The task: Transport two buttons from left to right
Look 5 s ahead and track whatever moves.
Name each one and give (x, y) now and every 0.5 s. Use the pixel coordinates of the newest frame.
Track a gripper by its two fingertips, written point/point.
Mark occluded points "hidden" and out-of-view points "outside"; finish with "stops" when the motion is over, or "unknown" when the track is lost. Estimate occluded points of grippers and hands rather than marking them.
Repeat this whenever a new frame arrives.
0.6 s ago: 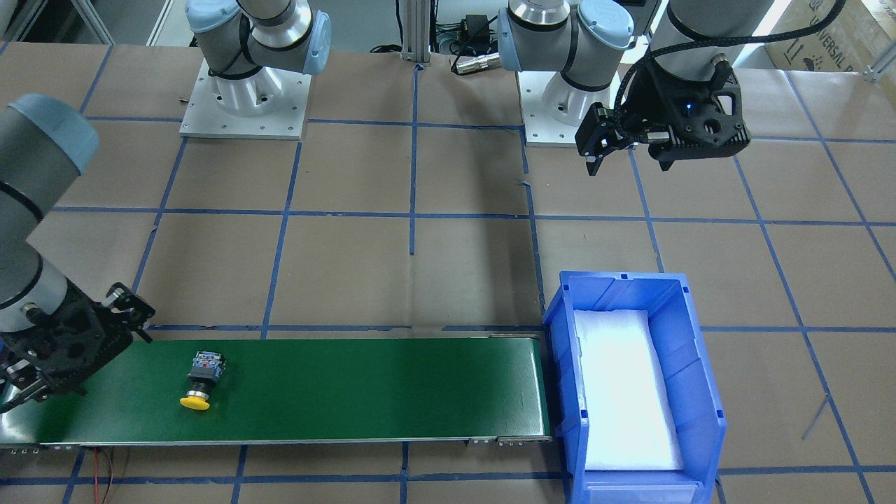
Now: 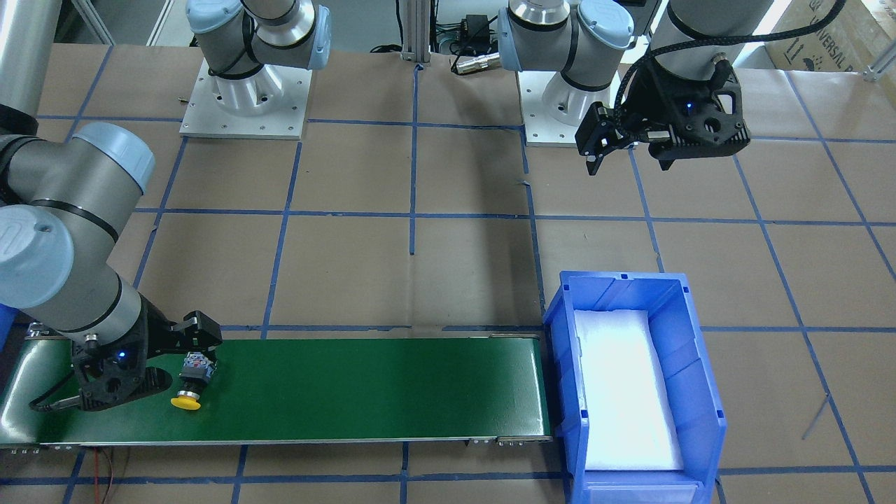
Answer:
black push button with yellow cap: (193, 381) (184, 383) (175, 385) (168, 386) hidden hidden hidden hidden hidden hidden hidden
robot's right gripper: (209, 352)/(146, 373) (220, 358)/(163, 373) (204, 364)/(158, 375) (178, 373)/(146, 380) (44, 364)/(7, 369) outside outside outside outside outside outside

